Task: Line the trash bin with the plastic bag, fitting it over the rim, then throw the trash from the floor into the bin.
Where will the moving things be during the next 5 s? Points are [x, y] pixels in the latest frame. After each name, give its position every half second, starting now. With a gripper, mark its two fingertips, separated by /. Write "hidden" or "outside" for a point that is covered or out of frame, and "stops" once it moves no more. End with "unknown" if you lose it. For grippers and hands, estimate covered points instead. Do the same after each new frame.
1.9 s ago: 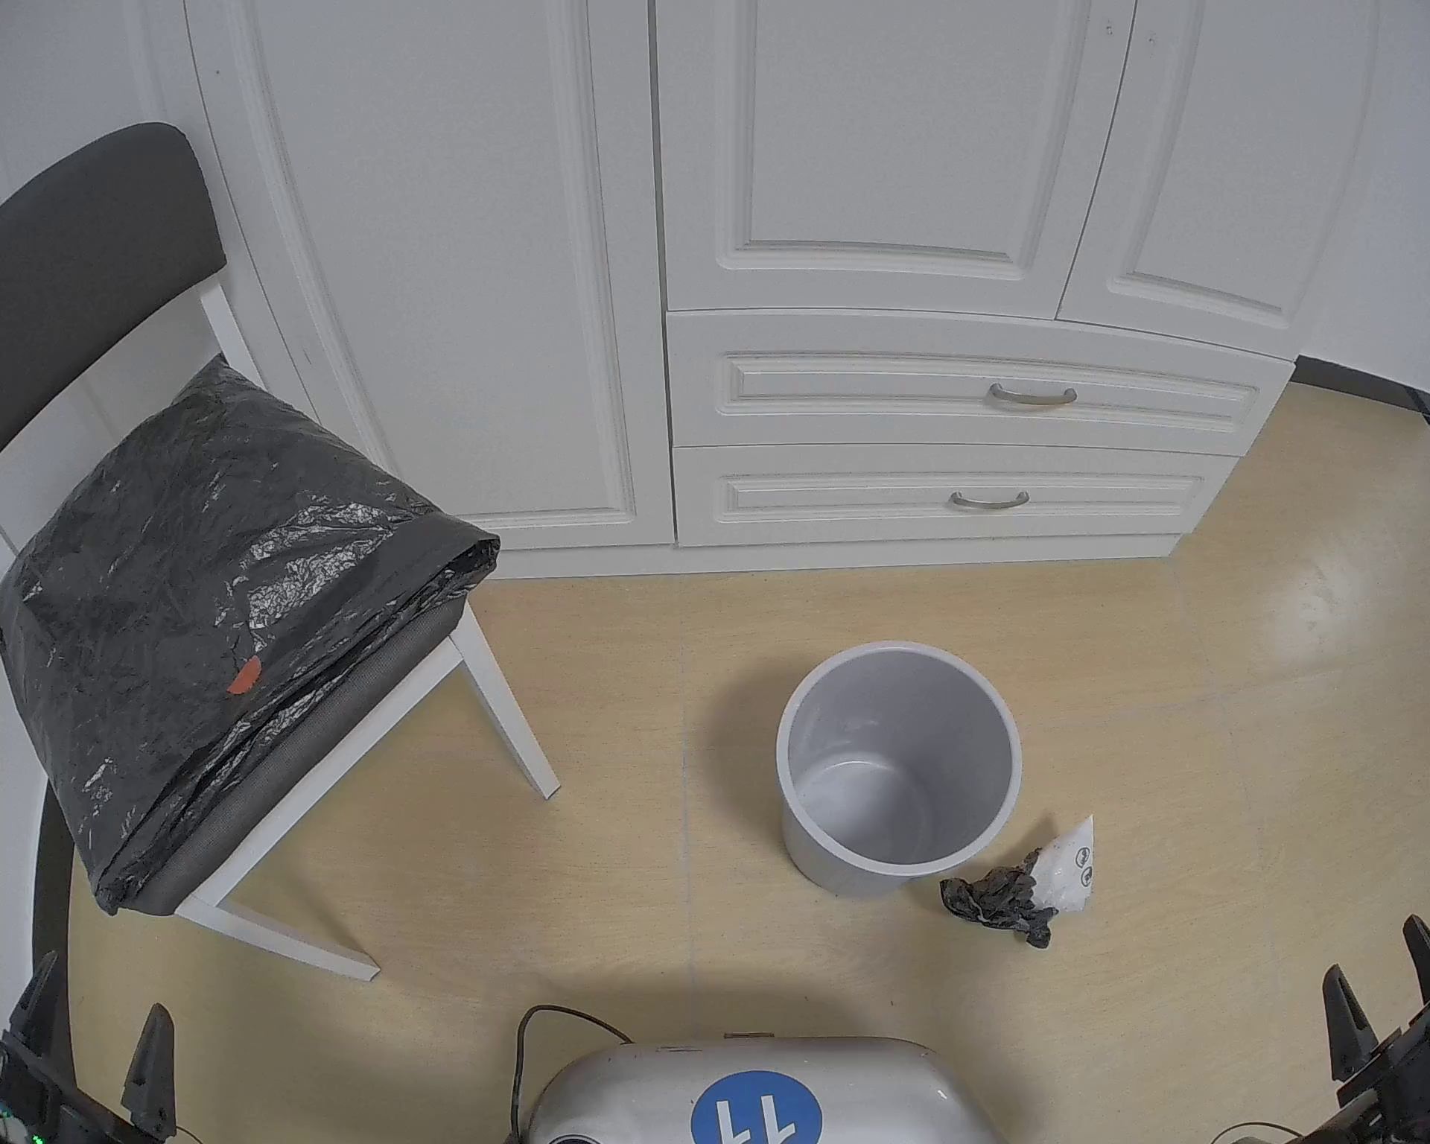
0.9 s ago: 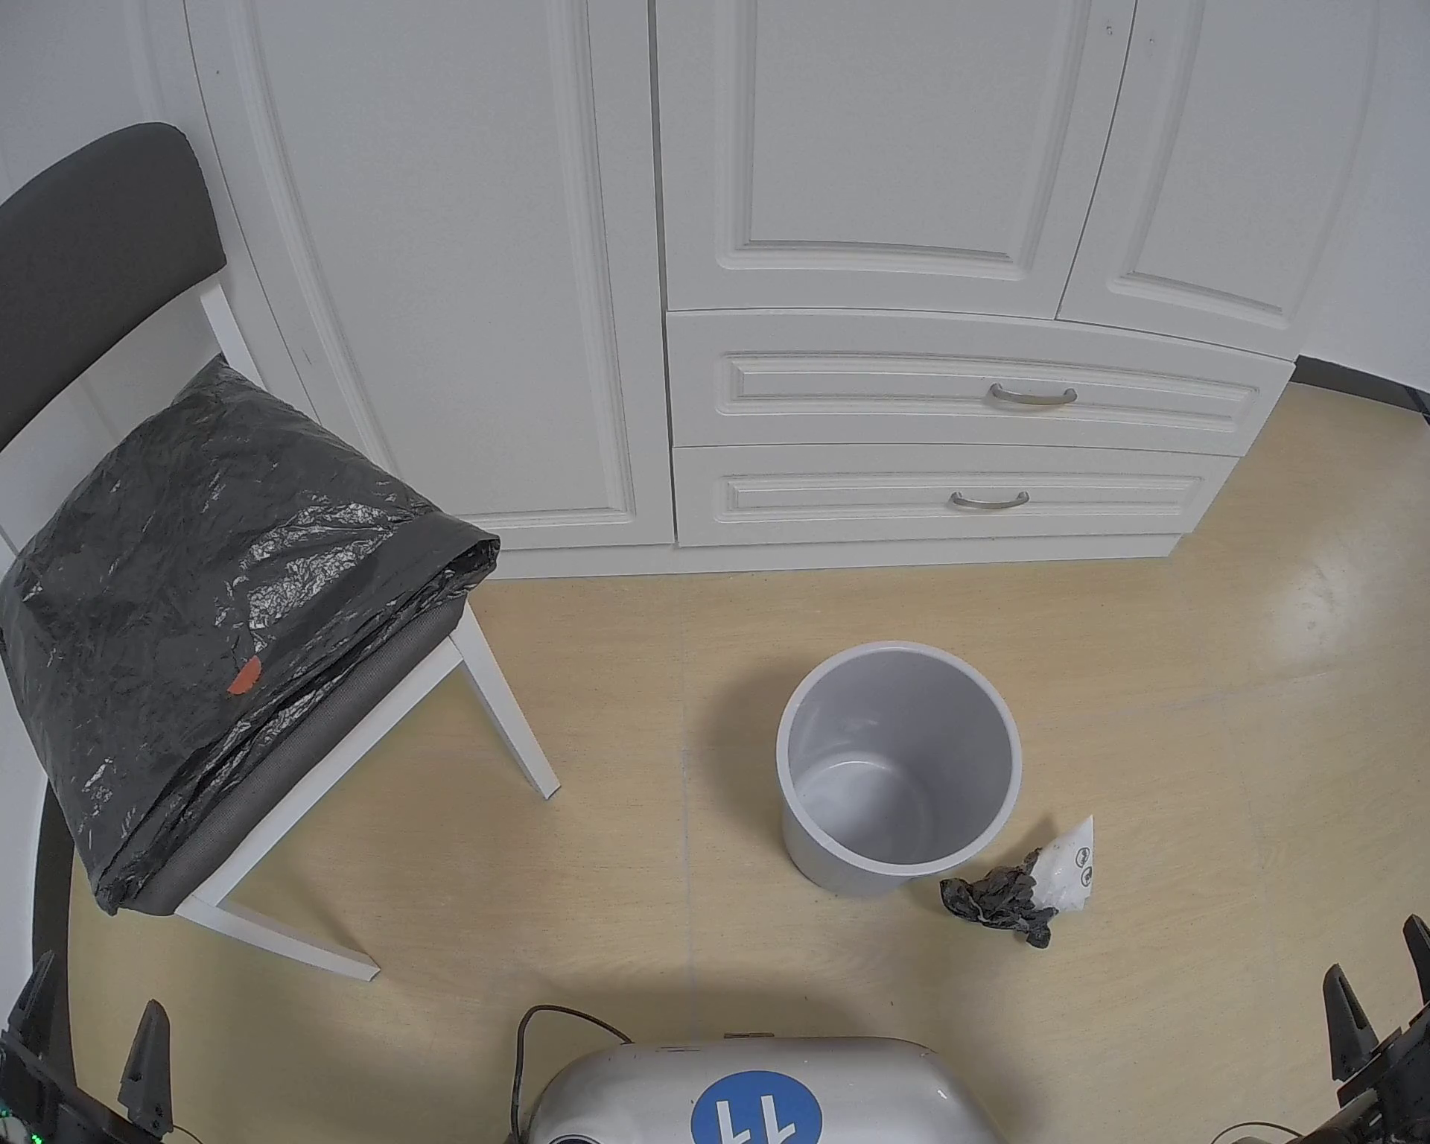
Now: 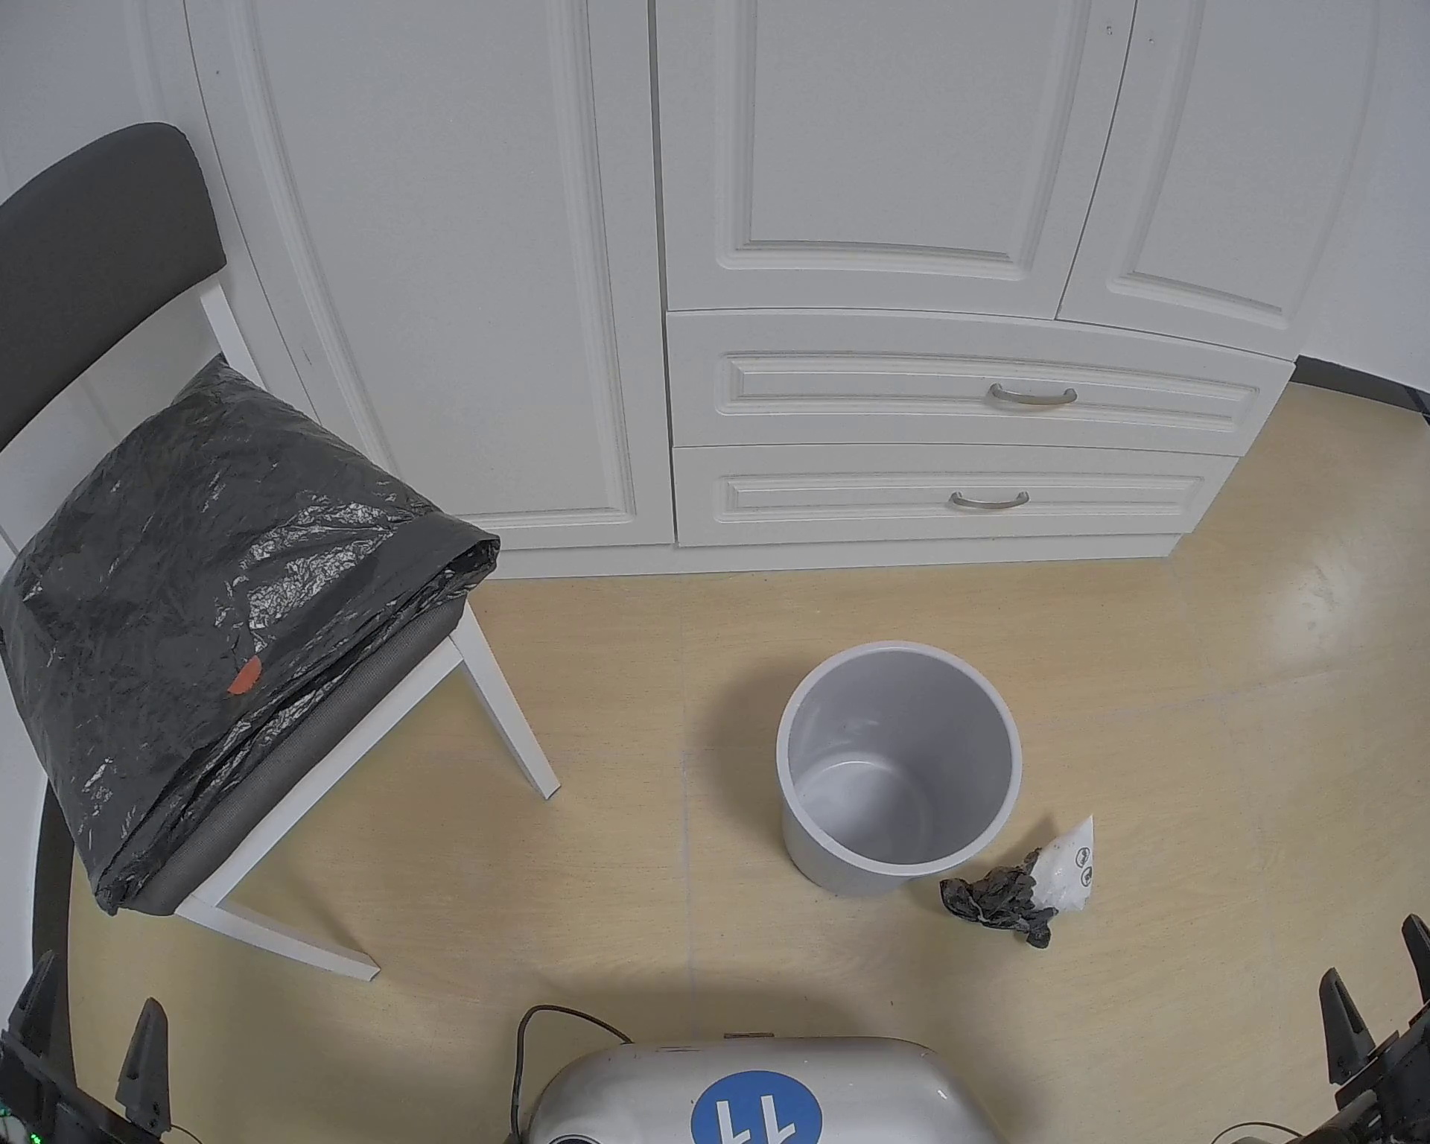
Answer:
robot's left gripper: [60, 962]/[158, 1007] outside/[59, 940] outside/[23, 799] outside/[59, 804] [16, 868]/[118, 928] [23, 854]/[119, 909] outside/[77, 859] outside/[37, 774] [19, 800]/[91, 820] [54, 842]/[132, 890] [35, 808]/[108, 843]
robot's right gripper: [1329, 975]/[1405, 924] [1384, 923]/outside [1381, 786]/outside [1348, 771]/[1428, 726] [1324, 795]/[1407, 748] [1312, 806]/[1396, 759] [1310, 809]/[1393, 762] [1307, 813]/[1390, 765] [1301, 822]/[1385, 771] [1290, 837]/[1375, 784] [1286, 843]/[1371, 790]

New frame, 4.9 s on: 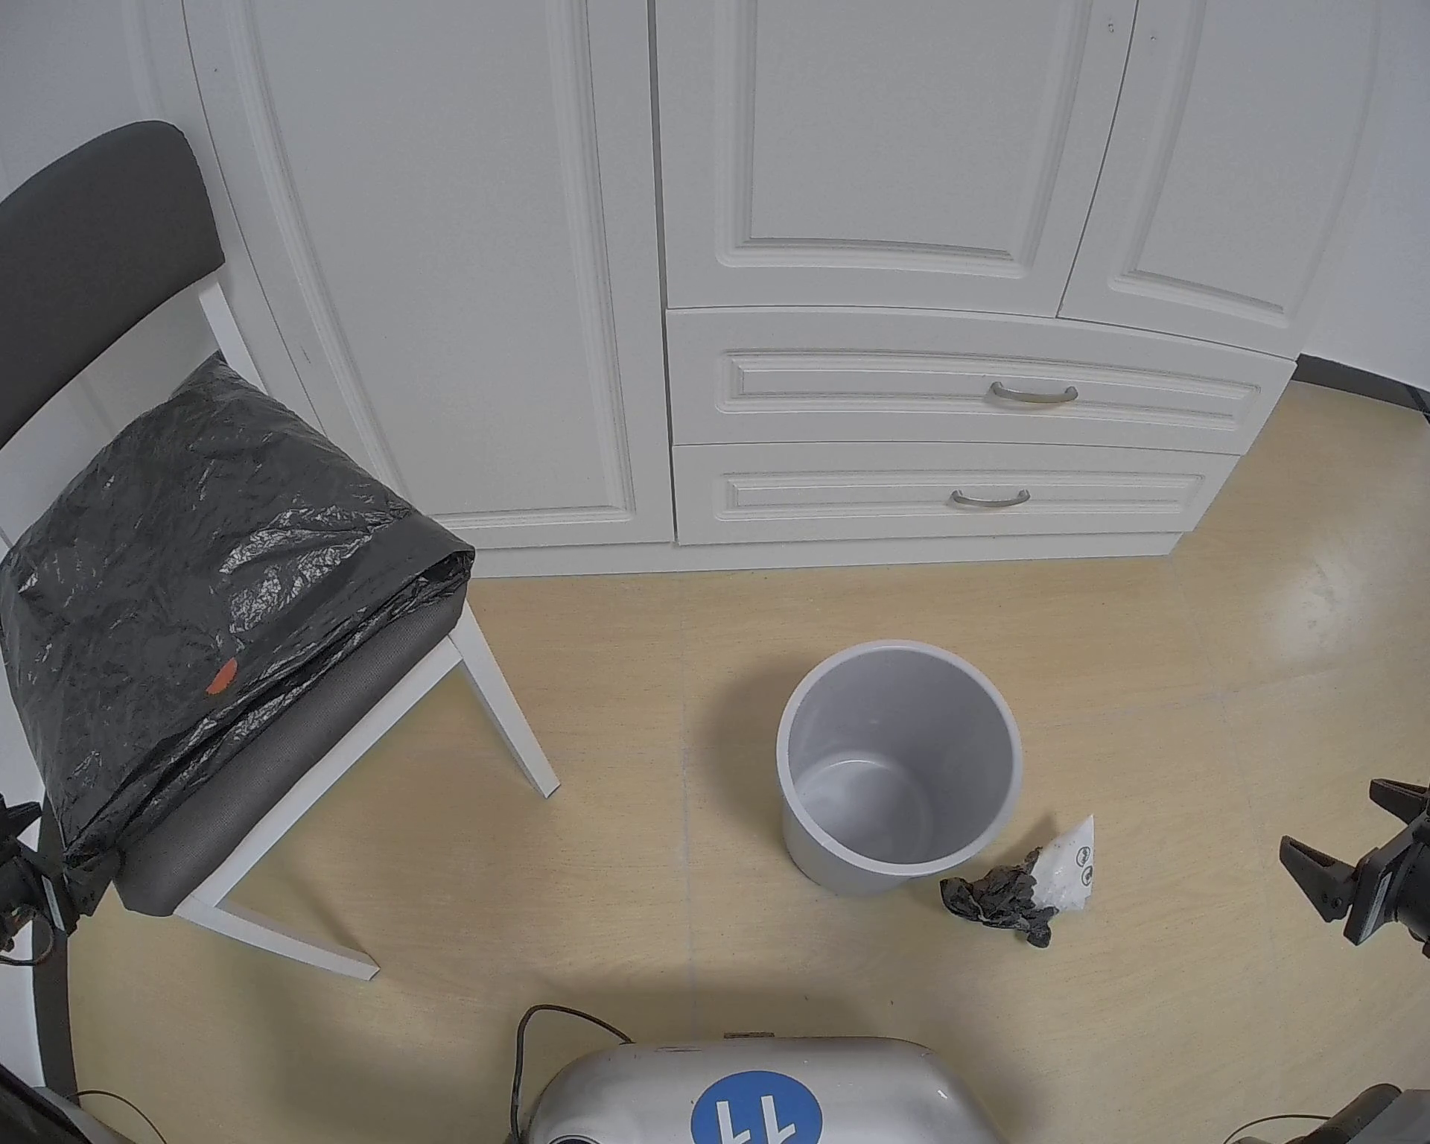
robot's left gripper: [39, 814]/[114, 856] [20, 781]/[91, 811] [27, 788]/[97, 817] [44, 795]/[109, 820] [64, 799]/[123, 826] [63, 797]/[113, 805] [29, 763]/[87, 773] [41, 793]/[109, 824] [23, 761]/[92, 795] [21, 792]/[97, 829] [24, 804]/[102, 845]
robot's right gripper: [1286, 843]/[1371, 789] [1286, 844]/[1370, 790] [1281, 855]/[1367, 798] [1275, 865]/[1361, 805] [1272, 871]/[1358, 810] [1271, 873]/[1357, 811] [1268, 877]/[1354, 815] [1266, 879]/[1352, 817] [1264, 883]/[1351, 820] [1266, 883]/[1352, 820] [1272, 875]/[1359, 811]

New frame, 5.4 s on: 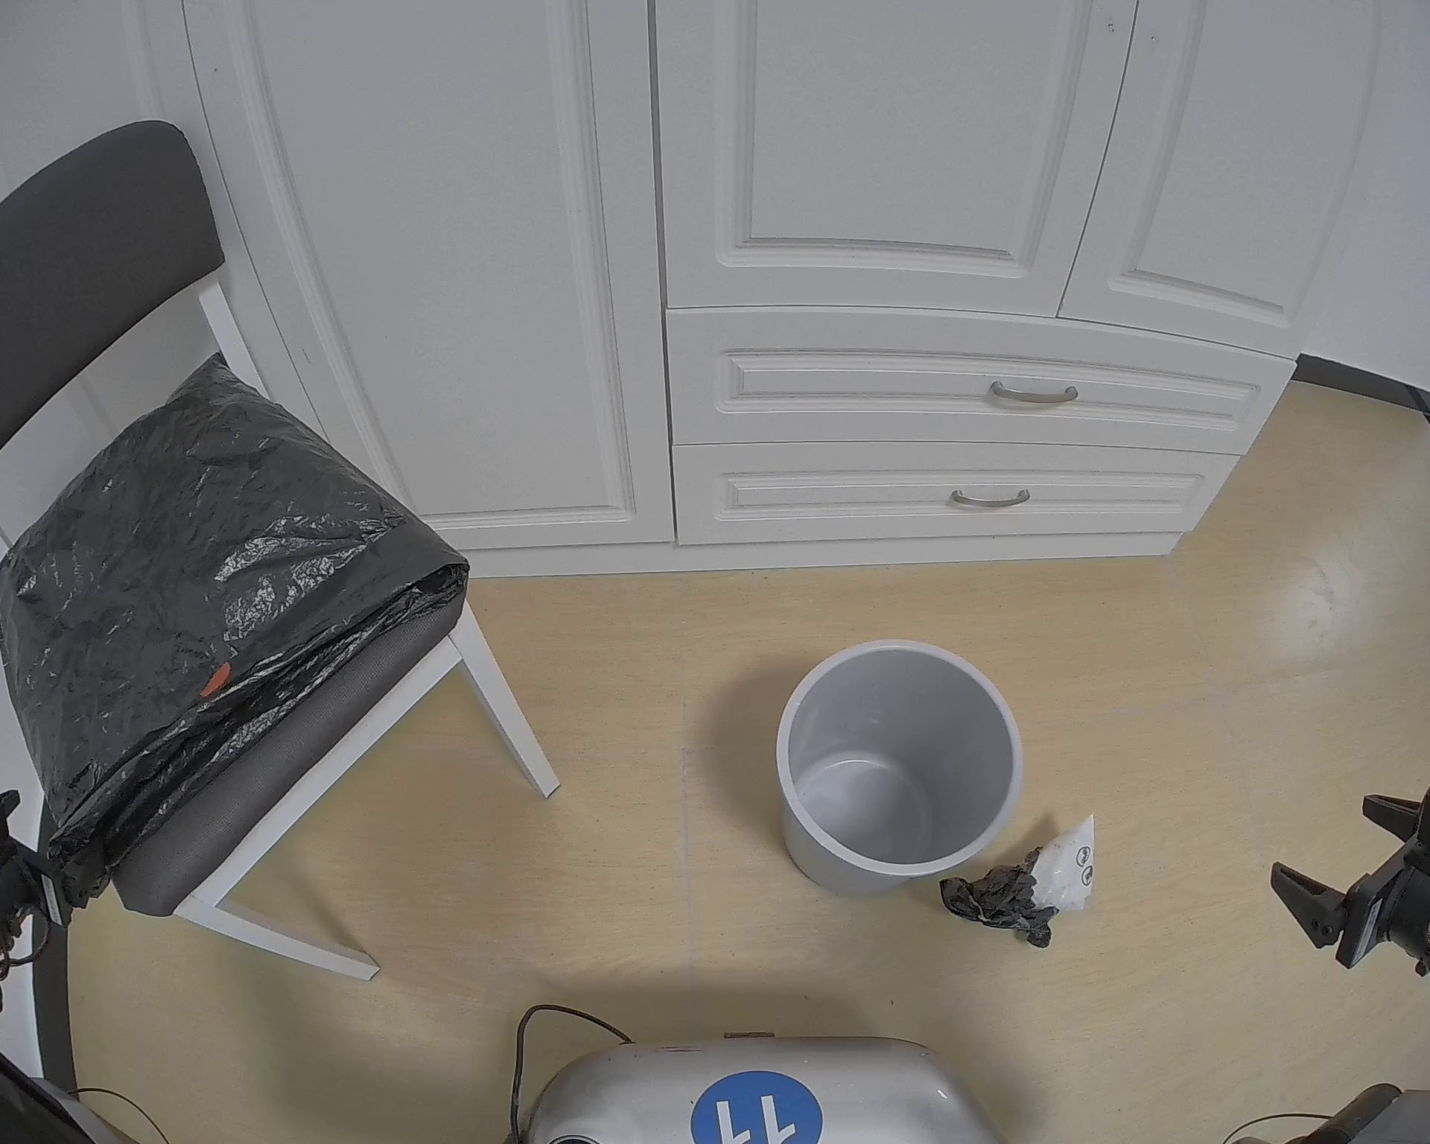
black plastic bag: [201, 603] [198, 598] [204, 585] [219, 568] [236, 552] [287, 527] [375, 509] [443, 500] [456, 484] [442, 464] [450, 461]
robot's left gripper: [18, 803]/[97, 846] [49, 816]/[53, 819] [8, 738]/[12, 738] [13, 636]/[17, 636] [48, 591]/[52, 591] [110, 513]/[115, 512] [213, 397]/[219, 394] [278, 356]/[286, 353] [216, 288]/[223, 284] [238, 261]/[246, 256] [251, 241]/[259, 237]
robot's right gripper: [1278, 869]/[1364, 806] [1281, 864]/[1368, 801] [1293, 847]/[1380, 785] [1291, 850]/[1378, 788] [1299, 827]/[1386, 759] [1258, 743]/[1337, 667] [1085, 733]/[1178, 687] [1003, 815]/[1111, 762] [949, 798]/[1074, 712] [910, 656]/[1045, 610] [794, 775]/[939, 732]

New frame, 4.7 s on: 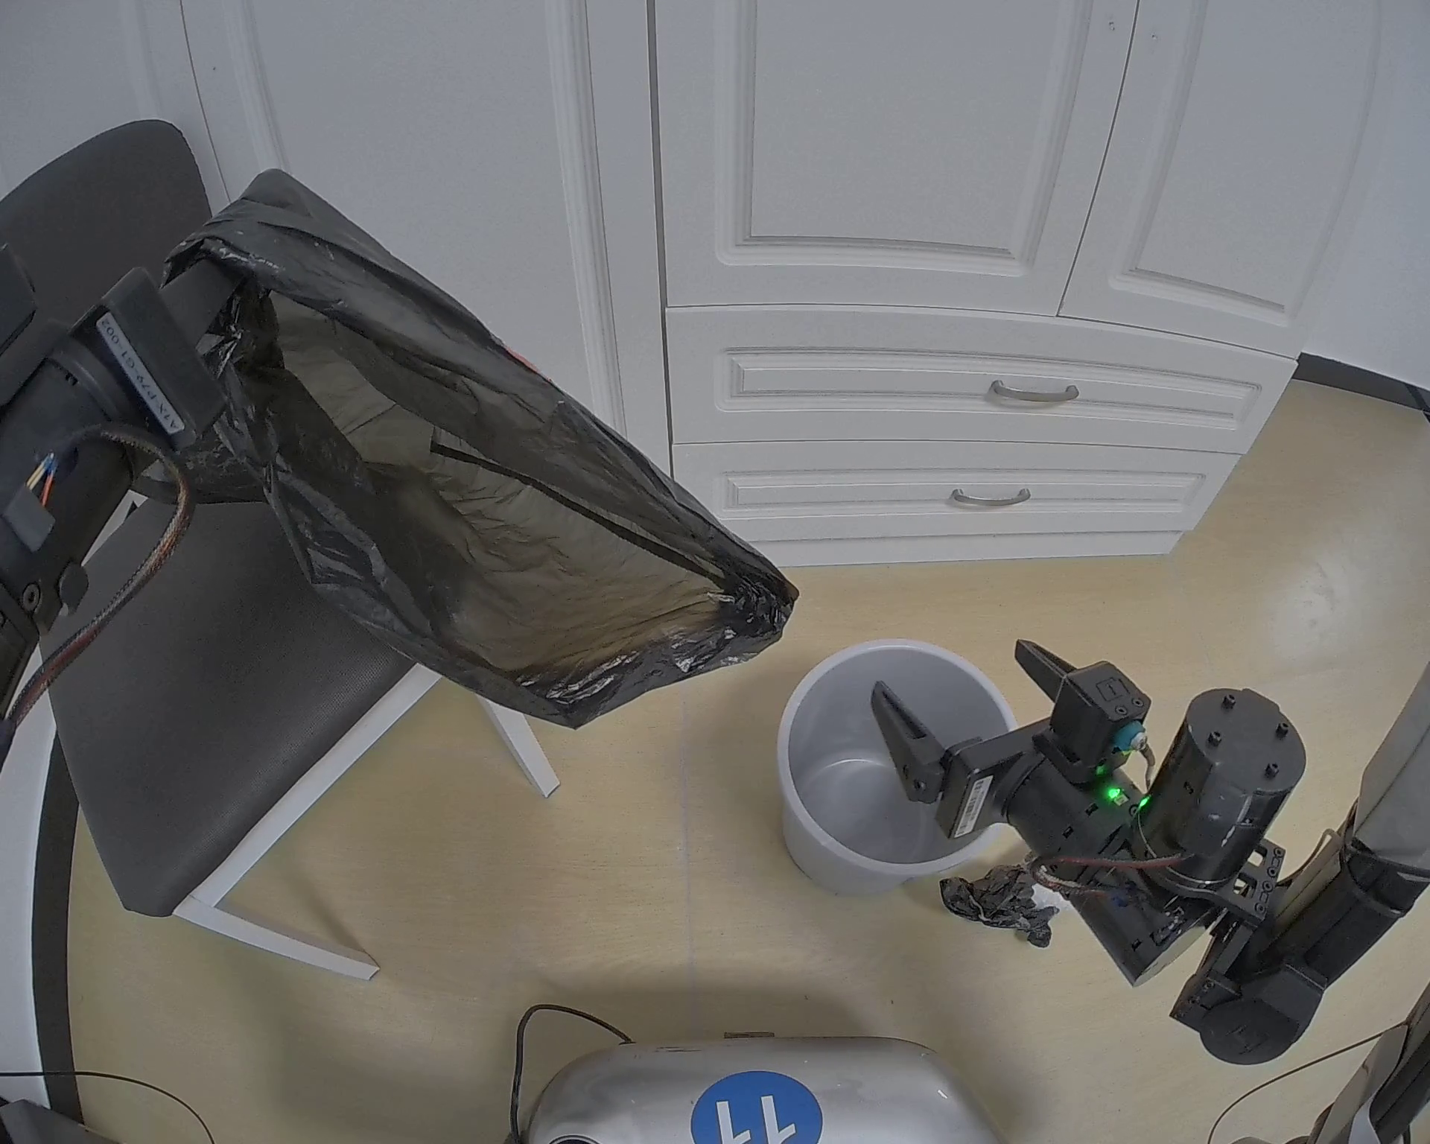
black plastic bag: [442, 465] [456, 458] [421, 418] [405, 408] [403, 418] [404, 429] [408, 443] [416, 459] [420, 465] [439, 463] [589, 446]
robot's left gripper: [248, 257]/[256, 252] [242, 227]/[250, 223] [187, 183]/[194, 178] [159, 162]/[165, 155] [160, 166]/[166, 160] [178, 171]/[184, 165] [186, 184]/[193, 178] [201, 207]/[208, 202] [203, 214]/[210, 210] [206, 218]/[212, 214] [244, 238]/[252, 235]
robot's right gripper: [881, 689]/[1016, 649] [754, 714]/[909, 713] [792, 562]/[944, 632] [785, 542]/[930, 619] [766, 626]/[915, 680] [729, 553]/[862, 618] [714, 628]/[846, 659] [718, 624]/[849, 654] [728, 603]/[851, 638] [806, 599]/[813, 601] [953, 457]/[960, 459]

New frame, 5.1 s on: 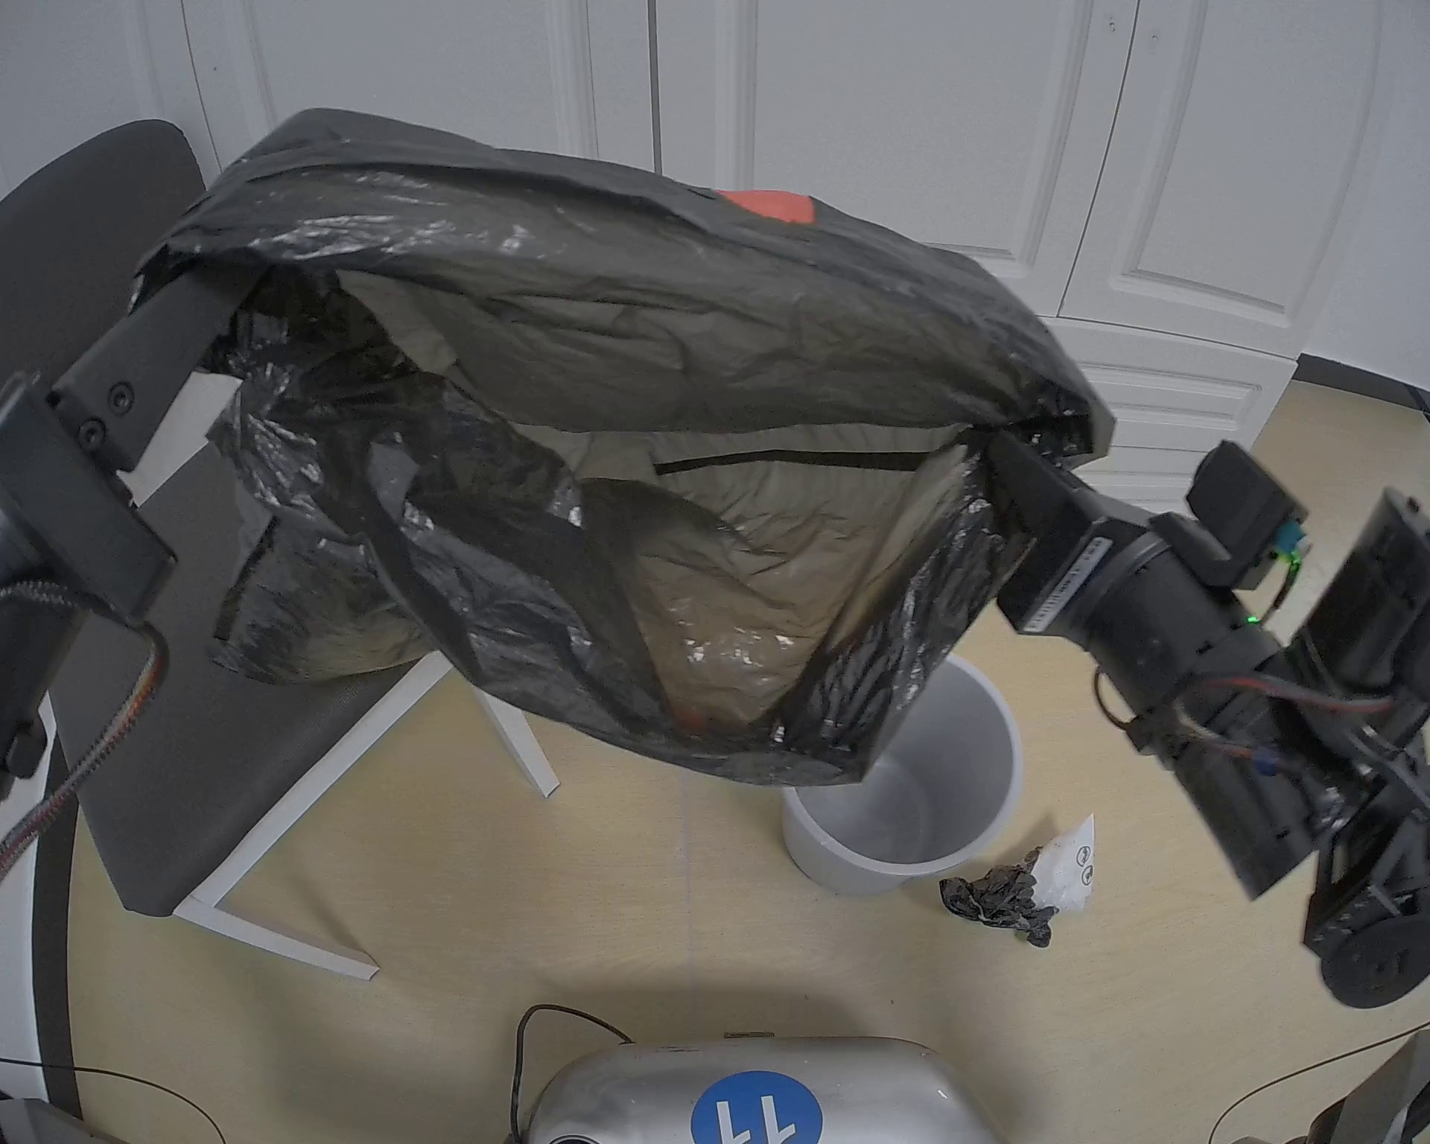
black plastic bag: [626, 442] [965, 532] [1040, 630] [1026, 648] [1001, 682] [979, 672] [956, 648] [982, 651] [994, 613] [997, 527] [970, 527]
robot's left gripper: [270, 250]/[278, 246] [674, 517]/[687, 518] [768, 673]/[778, 673] [714, 662]/[723, 662] [683, 633]/[691, 633] [647, 498]/[655, 496] [632, 442]/[640, 439] [709, 485]/[717, 483] [739, 406]/[746, 402] [701, 354]/[707, 349] [712, 413]/[718, 409]
robot's right gripper: [1002, 440]/[1009, 442] [1248, 387]/[1253, 390] [1299, 495]/[1306, 496] [1321, 526]/[1327, 526] [1351, 616]/[1357, 614] [1339, 676]/[1345, 672] [1346, 698]/[1351, 693] [1373, 652]/[1379, 648] [1381, 609]/[1387, 606] [1366, 455]/[1371, 455] [1287, 525]/[1293, 524]

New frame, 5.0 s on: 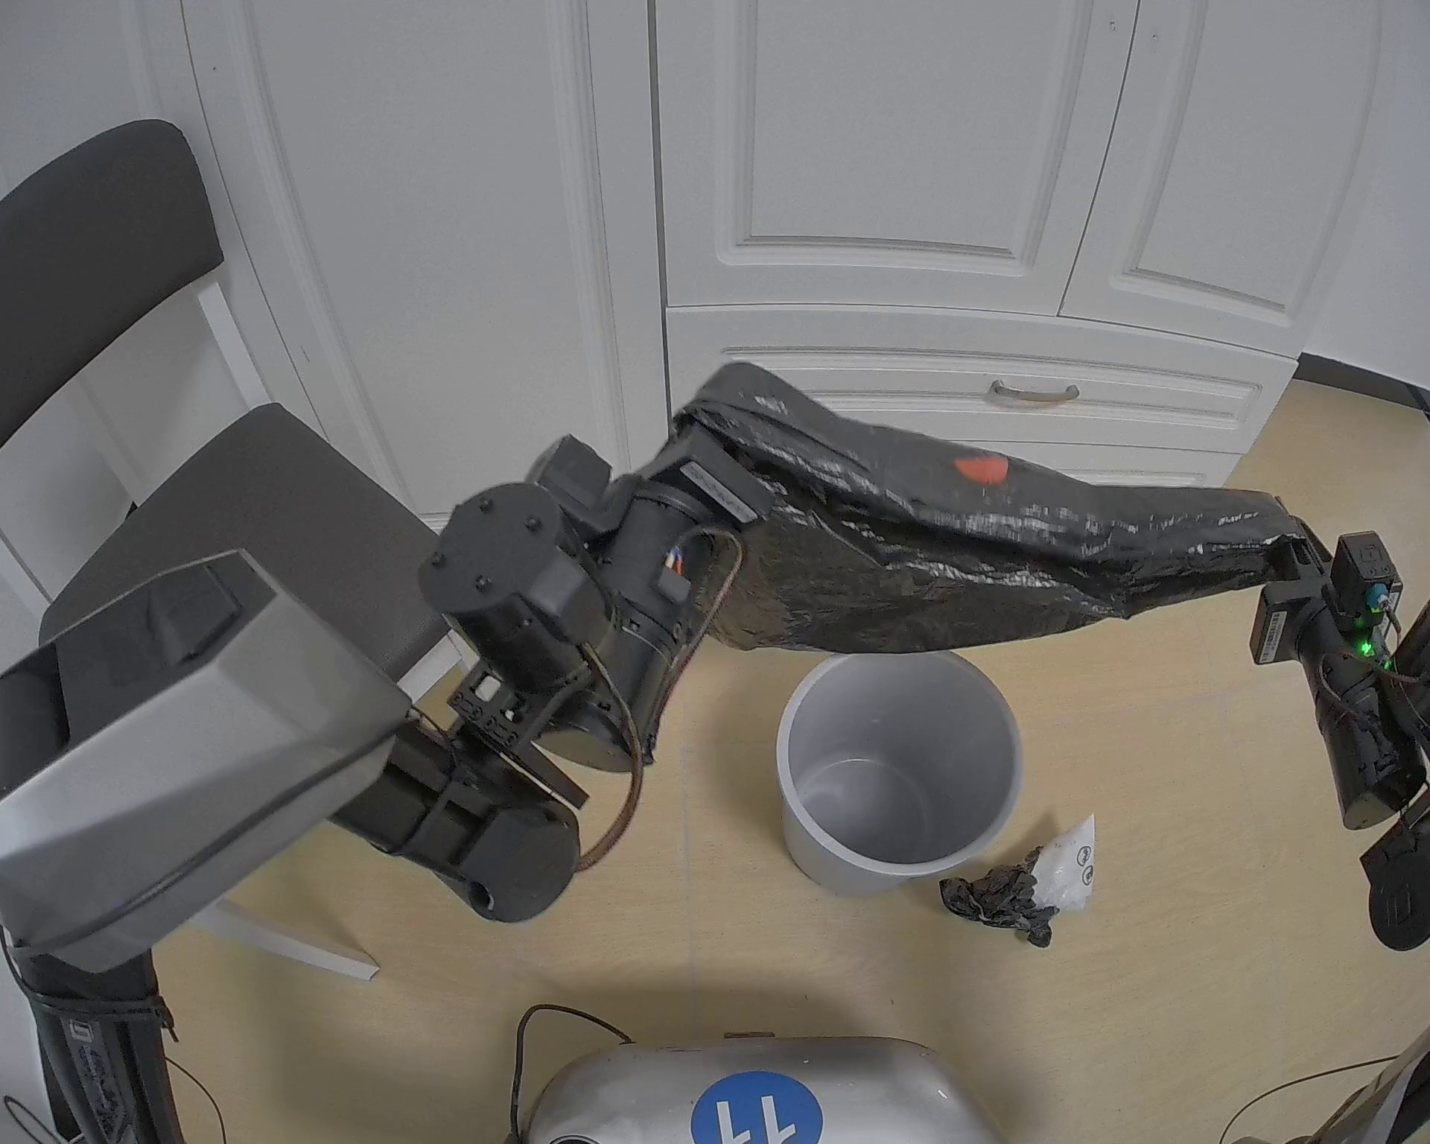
black plastic bag: [970, 527] [1034, 639] [1020, 740] [1005, 781] [980, 779] [947, 764] [934, 764] [921, 749] [911, 747] [905, 750] [902, 756]
robot's left gripper: [712, 413]/[718, 409] [795, 626]/[803, 625] [818, 798]/[825, 800] [820, 811]/[827, 813] [823, 723]/[830, 724] [835, 713]/[843, 714] [840, 721]/[848, 722] [834, 713]/[842, 714] [831, 710]/[839, 712] [852, 734]/[860, 735] [834, 785]/[925, 808]
robot's right gripper: [1287, 525]/[1293, 524] [1317, 636]/[1322, 633] [1294, 812]/[1299, 806] [1257, 817]/[1262, 810] [1193, 834]/[1198, 827] [1096, 798]/[1102, 794] [1014, 779]/[1021, 775] [962, 746]/[969, 744] [957, 671]/[964, 673] [935, 654]/[942, 657] [913, 679]/[920, 682]

